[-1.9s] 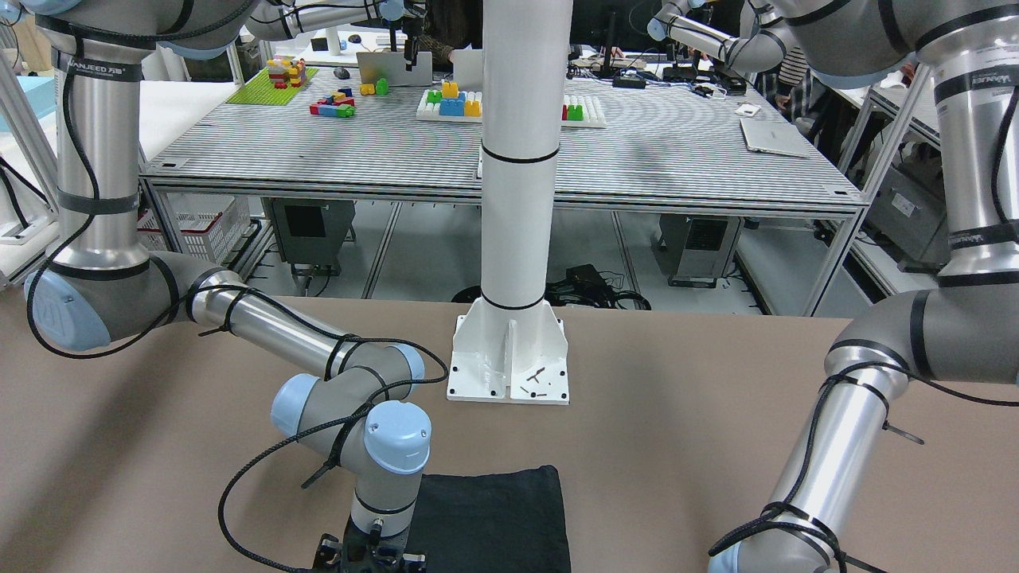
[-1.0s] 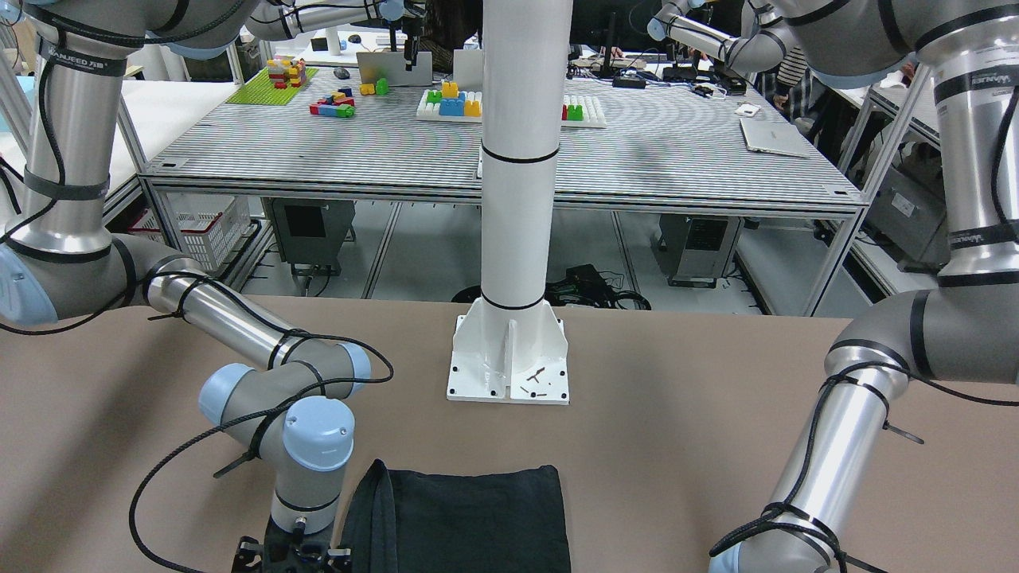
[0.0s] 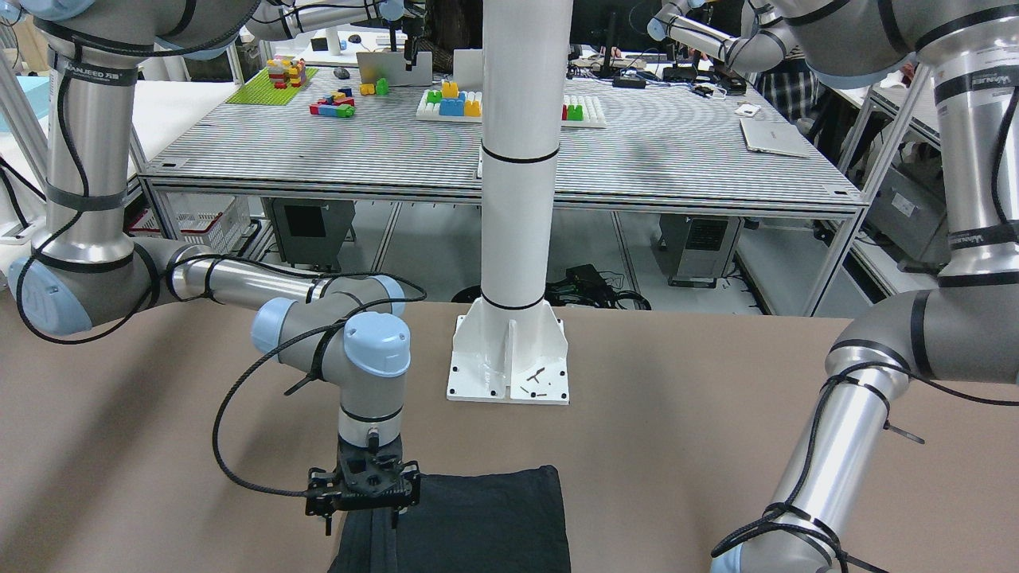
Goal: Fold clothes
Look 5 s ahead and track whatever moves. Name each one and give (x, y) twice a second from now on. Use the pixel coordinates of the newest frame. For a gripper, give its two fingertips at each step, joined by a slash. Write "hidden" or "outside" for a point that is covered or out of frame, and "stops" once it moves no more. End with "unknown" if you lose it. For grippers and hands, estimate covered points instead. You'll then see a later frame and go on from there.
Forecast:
left gripper: (328, 535)/(395, 527) (349, 512)/(405, 503) (371, 489)/(416, 480) (378, 485)/(407, 479) (382, 485)/(394, 483) (376, 489)/(383, 488) (366, 484)/(373, 484) (355, 468)/(365, 468) (343, 491)/(364, 490) (331, 541)/(368, 539) outside

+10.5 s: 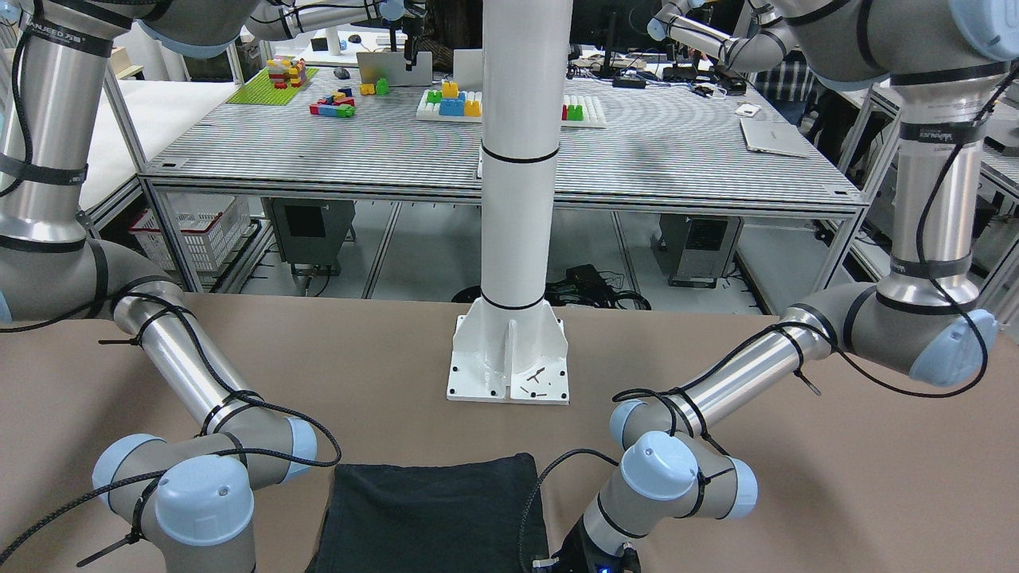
black garment: (436, 519) (438, 519) (469, 519) (484, 519) (489, 519) stops
left gripper: outside outside outside outside outside outside outside (405, 485)/(436, 486) (398, 490)/(431, 487) (390, 493)/(427, 489) (383, 496)/(423, 491)

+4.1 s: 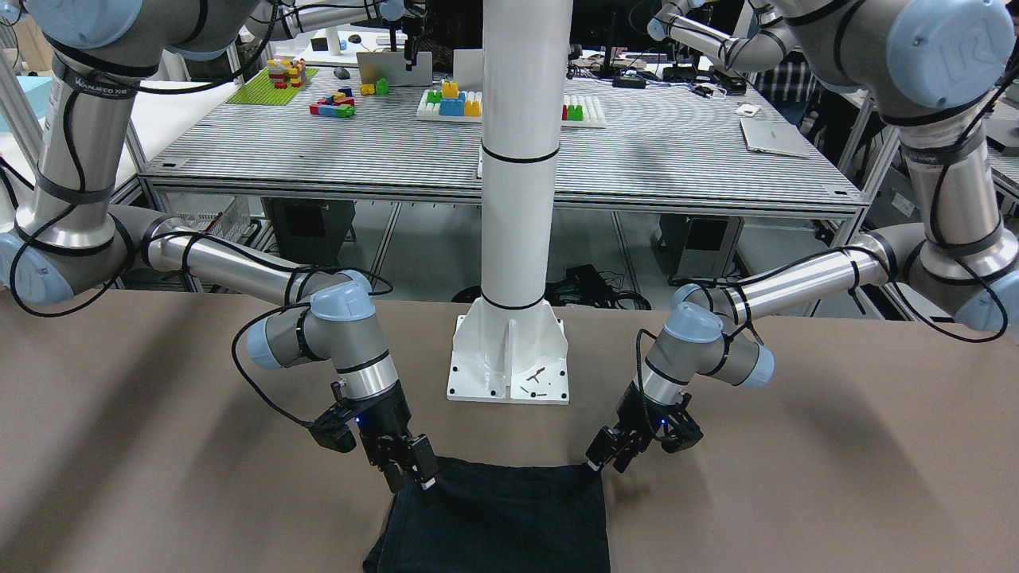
left gripper: (396, 490)/(430, 487) (389, 493)/(426, 489) (382, 496)/(423, 491) (376, 506)/(416, 504) (371, 517)/(410, 518) (366, 529)/(403, 533) (374, 529)/(404, 532) (388, 525)/(408, 526) (401, 521)/(412, 520) (406, 511)/(415, 510) (409, 501)/(417, 499)
right gripper: (591, 466)/(619, 470) (588, 466)/(613, 471) (586, 465)/(606, 472) (587, 466)/(603, 472) (589, 467)/(600, 472) (590, 468)/(598, 471) (590, 468)/(596, 471) (589, 468)/(595, 471) (588, 468)/(594, 471) (581, 458)/(588, 461) (574, 447)/(580, 450)

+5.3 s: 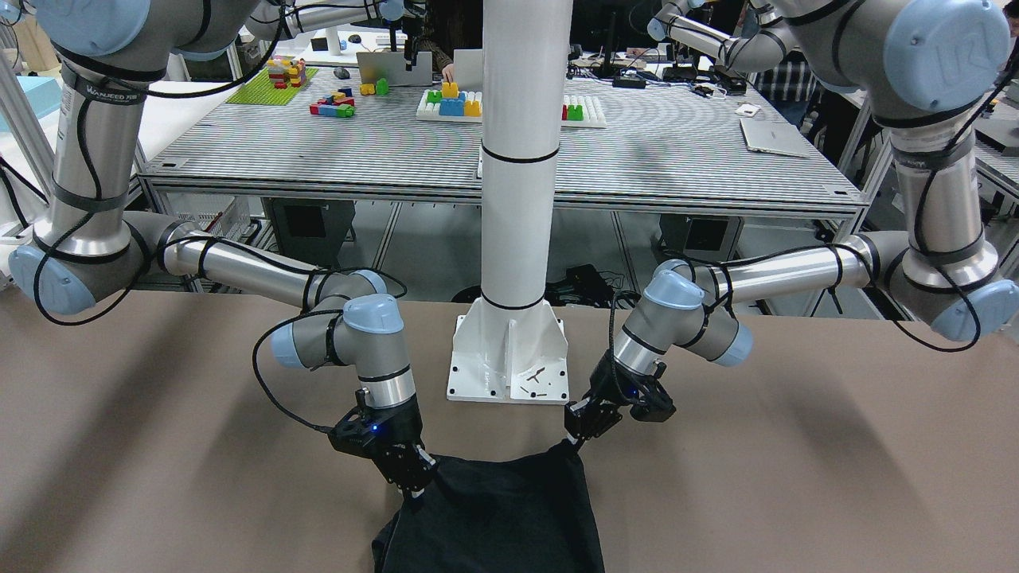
black garment: (495, 516) (488, 494) (480, 477) (454, 513) (433, 543) (430, 547) stops
left gripper: (411, 495)/(419, 493) (412, 450)/(420, 449) (410, 415)/(418, 413) (386, 482)/(394, 480) (366, 538)/(374, 536) outside outside (393, 546)/(441, 540) outside outside outside
right gripper: (570, 441)/(576, 444) (577, 420)/(583, 423) (583, 401)/(589, 404) outside outside outside outside outside outside outside outside

